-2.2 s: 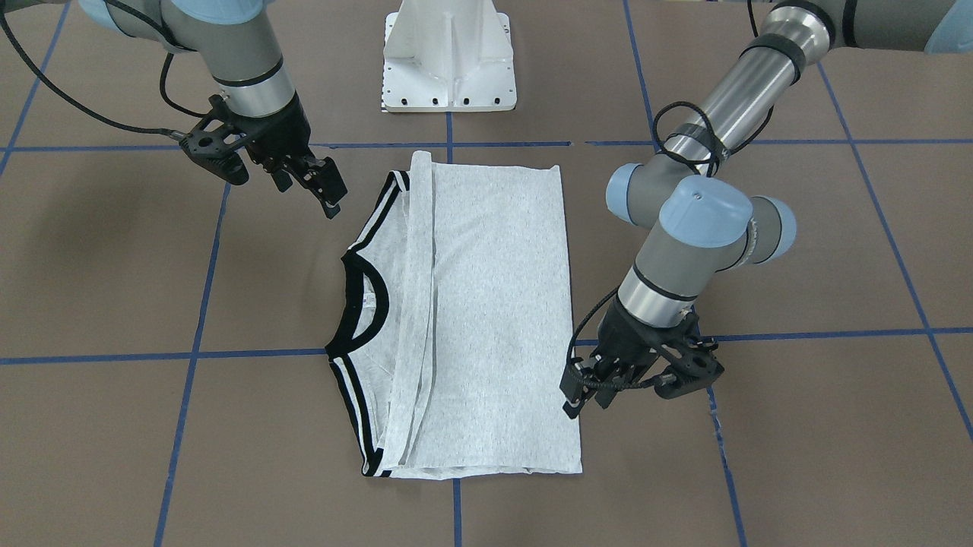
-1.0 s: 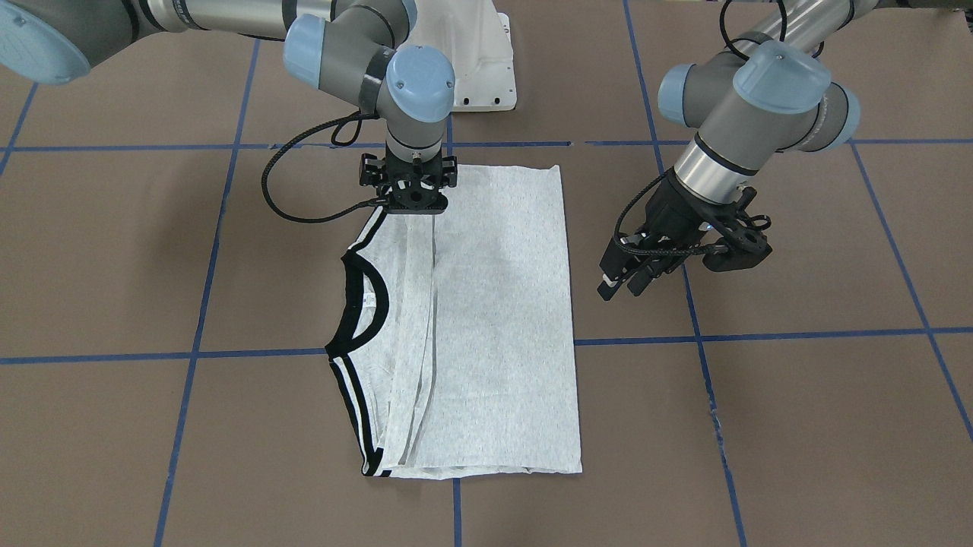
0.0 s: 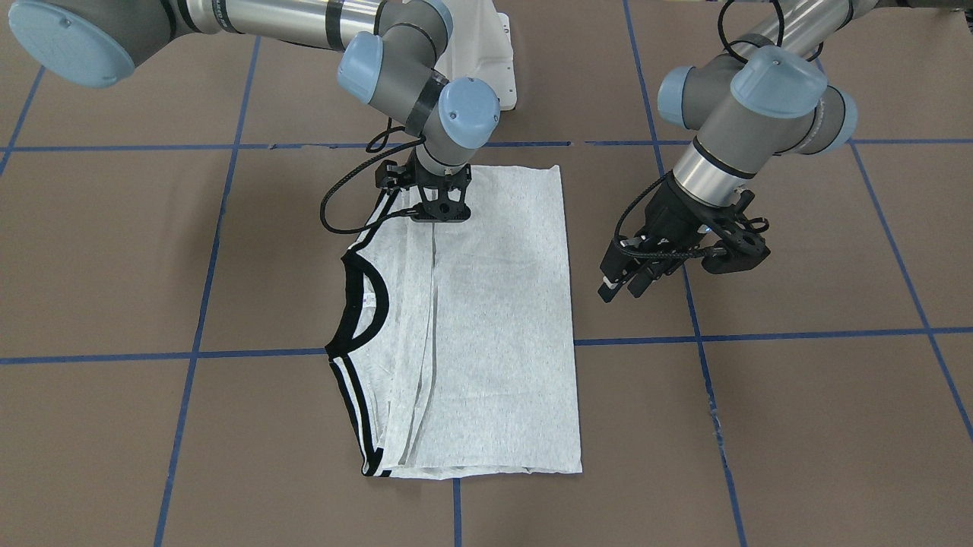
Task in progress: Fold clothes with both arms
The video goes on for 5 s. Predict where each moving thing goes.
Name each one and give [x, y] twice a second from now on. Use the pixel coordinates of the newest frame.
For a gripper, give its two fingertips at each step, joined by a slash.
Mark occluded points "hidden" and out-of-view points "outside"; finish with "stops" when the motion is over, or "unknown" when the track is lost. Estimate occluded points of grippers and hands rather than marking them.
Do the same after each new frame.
robot's right gripper: [438, 192]/[390, 191] [424, 190]/[377, 188] [372, 175]/[323, 175] [356, 163]/[306, 164] [389, 165]/[338, 169] [419, 179]/[370, 183] [418, 187]/[370, 191] [413, 189]/[366, 193] [392, 199]/[344, 203] [360, 194]/[309, 200] [401, 239]/[348, 245]

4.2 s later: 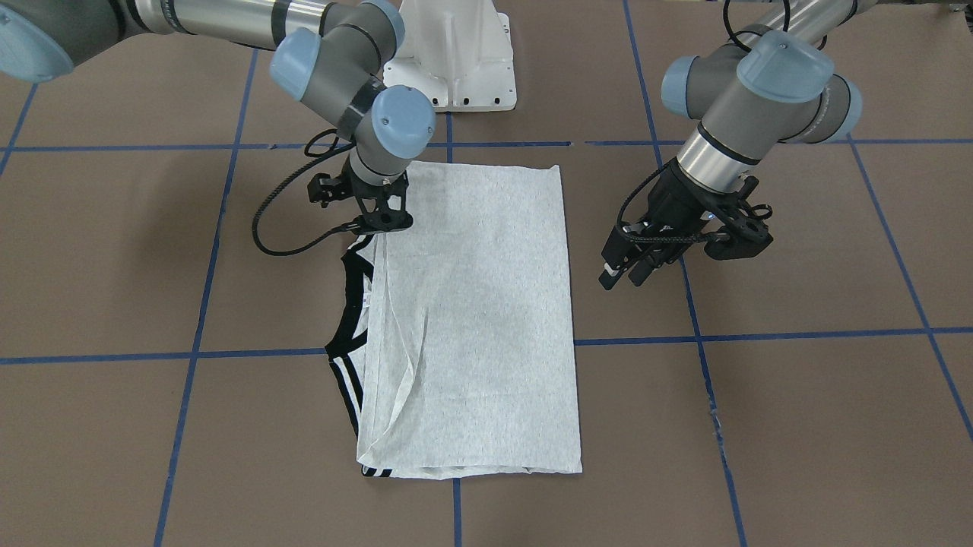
robot's left gripper: [632, 283]/[604, 286] [632, 282]/[604, 285] [632, 282]/[604, 284] [633, 282]/[604, 285] [633, 282]/[604, 285] [632, 281]/[603, 284] [630, 278]/[601, 281] [630, 276]/[600, 278] [644, 269]/[600, 272] [635, 261]/[591, 263] [637, 259]/[593, 261]
robot's right gripper: [374, 199]/[325, 203] [369, 200]/[317, 206] [412, 264]/[358, 271] [415, 332]/[358, 337] [386, 356]/[328, 359] [368, 350]/[307, 350] [377, 290]/[319, 279] [417, 230]/[372, 209] [433, 196]/[398, 172] [428, 185]/[394, 162] [423, 191]/[391, 168]

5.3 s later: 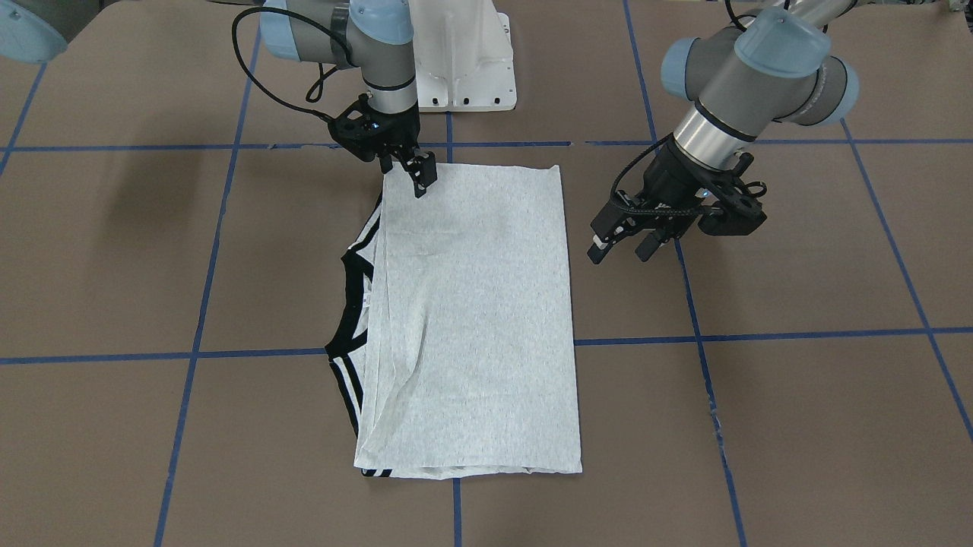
grey T-shirt with black trim: [464, 324] [463, 322] [462, 321] [461, 316] [457, 310] [453, 305] [449, 301] stops
robot's left gripper: [638, 259]/[593, 261] [638, 259]/[594, 261] [638, 257]/[594, 258] [645, 246]/[602, 248] [575, 197]/[534, 198] [534, 147]/[498, 156] [537, 134]/[502, 147] [537, 139]/[507, 151] [531, 147]/[514, 154] [522, 149]/[520, 150] [512, 125]/[511, 125]
robot's right gripper: [419, 196]/[388, 173] [418, 200]/[388, 177] [407, 196]/[398, 189] [406, 186]/[403, 183] [395, 176]/[392, 173] [380, 169]/[377, 167] [380, 169]/[377, 167] [380, 169]/[377, 166] [380, 168]/[377, 166] [381, 168]/[378, 166] [378, 160]/[375, 158]

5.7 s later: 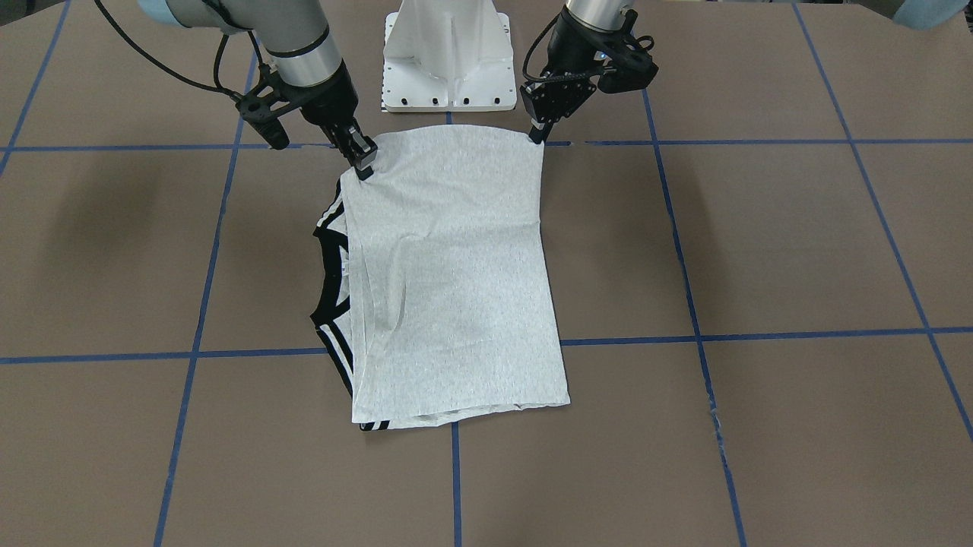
grey T-shirt with black trim: [444, 283] [442, 308] [441, 331] stops
robot's left gripper: [535, 142]/[534, 142] [551, 203]/[549, 204] [545, 258]/[544, 258] [571, 325]/[557, 330] [625, 378]/[593, 388] [669, 377]/[631, 376] [806, 331]/[763, 315] [934, 287]/[875, 267] outside/[961, 243] outside outside
robot's right gripper: [367, 176]/[364, 173] [379, 247]/[376, 244] [376, 287]/[373, 284] [389, 352]/[369, 334] [322, 435]/[269, 402] [233, 436]/[174, 412] [60, 412]/outside outside outside outside outside

